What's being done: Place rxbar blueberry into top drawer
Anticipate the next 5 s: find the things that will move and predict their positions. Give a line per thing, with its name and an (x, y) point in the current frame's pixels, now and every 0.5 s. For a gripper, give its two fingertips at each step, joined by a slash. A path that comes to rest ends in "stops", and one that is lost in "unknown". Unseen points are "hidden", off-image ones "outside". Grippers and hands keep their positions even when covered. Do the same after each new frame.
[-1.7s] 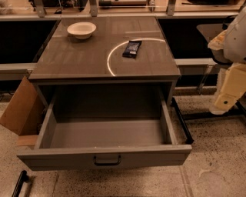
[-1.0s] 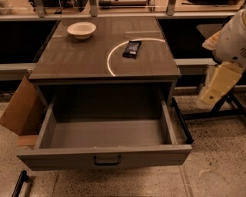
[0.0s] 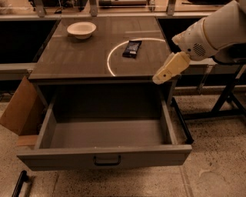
dark blue rxbar snack bar: (132, 49) (132, 49) (132, 49) (132, 49) (132, 49) (132, 49) (132, 49) (132, 49) (130, 50) (128, 50) (125, 51)
robot gripper with yellow fingers: (156, 80)/(156, 77) (148, 74)/(149, 70) (137, 68)/(139, 61) (127, 62)/(130, 52) (120, 59)/(124, 49) (116, 58)/(121, 48) (114, 60)/(120, 49) (114, 61)/(120, 51) (113, 60)/(119, 52) (114, 59)/(119, 53) (116, 57)/(119, 53)

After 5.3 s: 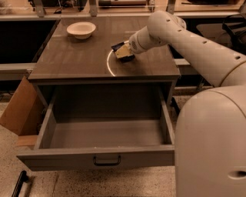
dark blue rxbar snack bar: (123, 52) (123, 51) (123, 50) (131, 31) (130, 24) (126, 27) (121, 40) (116, 68) (114, 81) (113, 91) (112, 109)
robot gripper with yellow fingers: (117, 55)/(120, 53) (117, 55)/(120, 52) (118, 53)/(120, 50) (127, 35)/(127, 30) (127, 28)/(128, 22) (124, 32)/(125, 25) (121, 46)/(122, 36) (116, 75)/(117, 62) (114, 88)/(115, 75) (113, 97)/(114, 85) (111, 114)/(113, 103)

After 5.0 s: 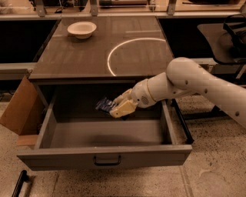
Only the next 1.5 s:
dark blue rxbar snack bar: (112, 109) (115, 116) (117, 124) (118, 130)
robot gripper with yellow fingers: (111, 114)/(113, 103) (113, 118)/(116, 107) (115, 123)/(119, 112) (116, 126)/(121, 115)

